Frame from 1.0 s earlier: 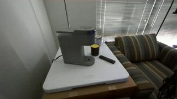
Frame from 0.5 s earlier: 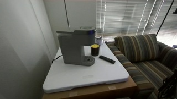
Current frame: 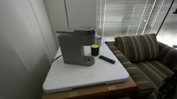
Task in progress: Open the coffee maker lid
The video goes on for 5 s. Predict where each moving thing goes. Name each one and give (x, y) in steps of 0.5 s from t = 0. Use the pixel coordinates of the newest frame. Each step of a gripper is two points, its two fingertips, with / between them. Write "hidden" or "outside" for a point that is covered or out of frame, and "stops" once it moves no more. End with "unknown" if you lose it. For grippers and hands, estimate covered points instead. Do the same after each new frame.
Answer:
gripper: outside (168, 14)/(159, 12) (144, 22)/(133, 20) (140, 23)/(128, 20) (119, 30)/(109, 26) (106, 30)/(100, 26) (101, 30)/(100, 29) (100, 30)/(100, 30) (98, 32)/(98, 32) (98, 32)/(98, 32) (97, 31)/(97, 30)

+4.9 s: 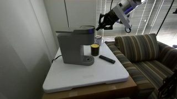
gray coffee maker lid: (84, 30) (84, 27) (83, 26) (82, 24) (80, 23) stops
gripper: (97, 31)/(97, 31) (94, 25)/(94, 24) (92, 23)/(92, 23) (88, 19)/(88, 19) (85, 15)/(85, 14) (83, 11)/(82, 11) (82, 11)/(82, 10) (83, 10)/(82, 10) (88, 6)/(88, 5) (93, 6)/outside (98, 5)/outside

